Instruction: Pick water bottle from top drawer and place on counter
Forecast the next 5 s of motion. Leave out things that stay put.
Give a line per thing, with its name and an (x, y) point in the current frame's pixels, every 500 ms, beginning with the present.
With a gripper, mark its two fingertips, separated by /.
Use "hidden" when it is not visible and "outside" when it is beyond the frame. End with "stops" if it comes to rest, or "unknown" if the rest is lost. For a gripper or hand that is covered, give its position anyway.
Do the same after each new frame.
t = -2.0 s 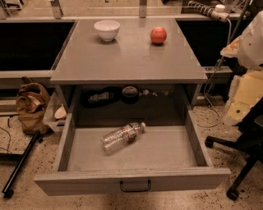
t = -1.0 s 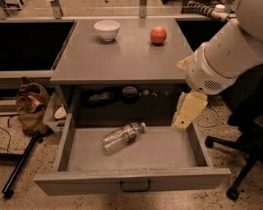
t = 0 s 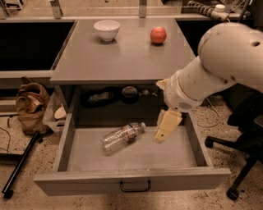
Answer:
clear plastic water bottle: (122, 137) (122, 137) (122, 137) (122, 137) (122, 137) (122, 137) (122, 137) (122, 138) (127, 138) (132, 132) (132, 114)
robot gripper with yellow fingers: (157, 141)/(157, 84) (150, 144)/(149, 89) (139, 145)/(139, 94) (128, 145)/(127, 99) (123, 147)/(122, 104) (124, 150)/(123, 110) (123, 149)/(121, 117) (121, 147)/(119, 123) (125, 146)/(124, 127) (128, 140)/(128, 122) (128, 122)/(127, 103)

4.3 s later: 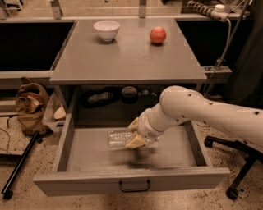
clear plastic water bottle: (132, 138) (132, 120) (131, 102) (110, 92) (110, 80) (120, 66) (129, 52) (130, 50) (127, 54) (125, 57) (124, 57)
robot gripper with yellow fingers: (128, 146)/(129, 128) (128, 128)/(127, 110) (128, 110)/(126, 91) (108, 100)/(105, 83) (108, 88)/(106, 72) (118, 75)/(116, 59) (127, 61)/(127, 46) (127, 57)/(127, 44) (124, 60)/(124, 46) (121, 62)/(122, 48) (121, 62)/(122, 48)

